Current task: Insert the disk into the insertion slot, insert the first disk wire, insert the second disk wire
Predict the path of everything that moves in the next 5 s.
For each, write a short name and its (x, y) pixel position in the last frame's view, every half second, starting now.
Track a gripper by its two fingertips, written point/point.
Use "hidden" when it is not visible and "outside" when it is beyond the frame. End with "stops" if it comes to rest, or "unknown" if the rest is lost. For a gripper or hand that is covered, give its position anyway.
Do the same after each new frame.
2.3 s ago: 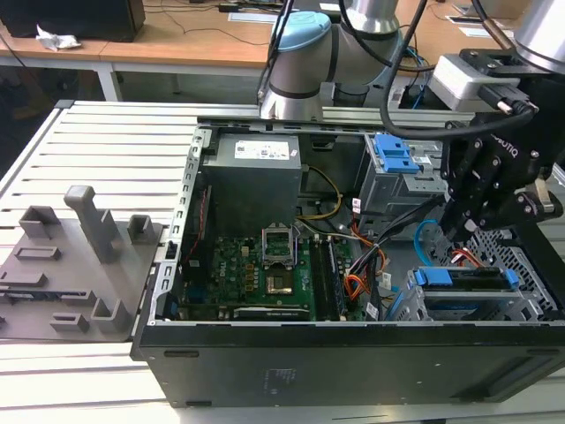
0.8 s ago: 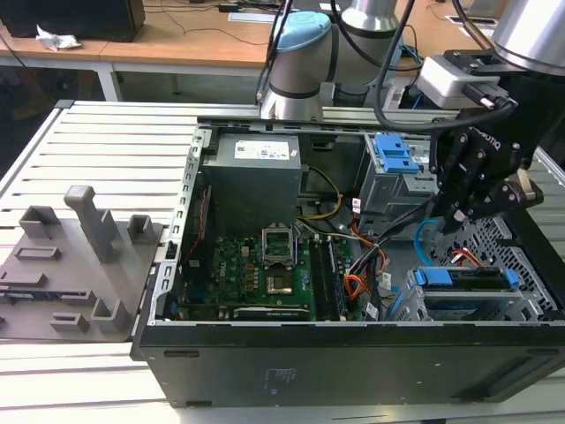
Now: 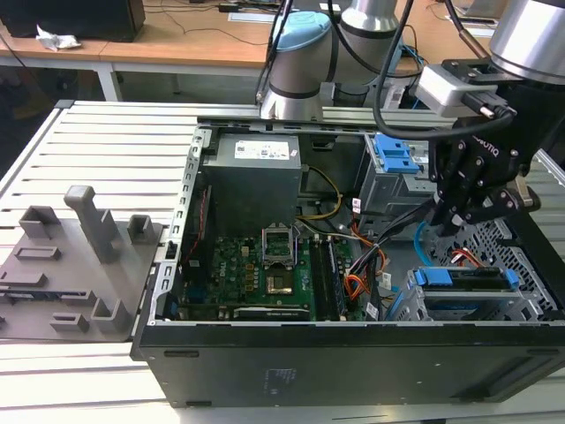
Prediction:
gripper: (438, 221)/(448, 233) (441, 224)/(446, 230) (450, 247)/(456, 254) (450, 252)/(455, 259) (446, 247)/(458, 263) (446, 235)/(461, 256) (443, 229)/(457, 250) (442, 231)/(456, 252) (444, 234)/(454, 250) (447, 240)/(450, 244) (449, 243)/(452, 248)

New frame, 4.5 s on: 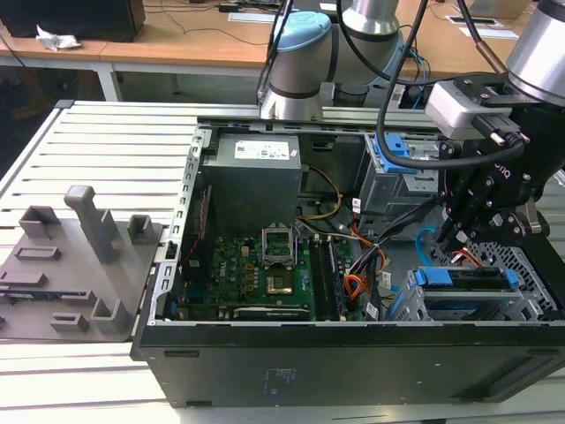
blue SATA data cable: (426, 241) (427, 243) (430, 244) (434, 246) (439, 246) (443, 246) stops
gripper: (447, 240)/(450, 244) (449, 243)/(452, 248) (455, 254)/(458, 258) (458, 255)/(461, 260) (459, 256)/(461, 260) (463, 258)/(466, 263) (464, 260)/(467, 264) (470, 261)/(473, 266) stops

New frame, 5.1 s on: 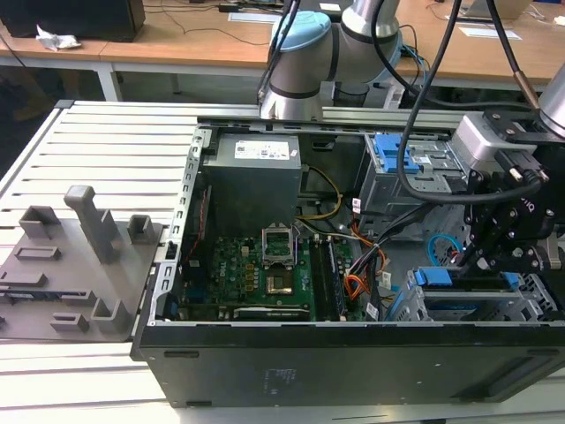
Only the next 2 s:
gripper: (469, 265)/(471, 269) (467, 262)/(473, 272) (474, 253)/(480, 264) (483, 241)/(489, 252) (487, 245)/(487, 246)

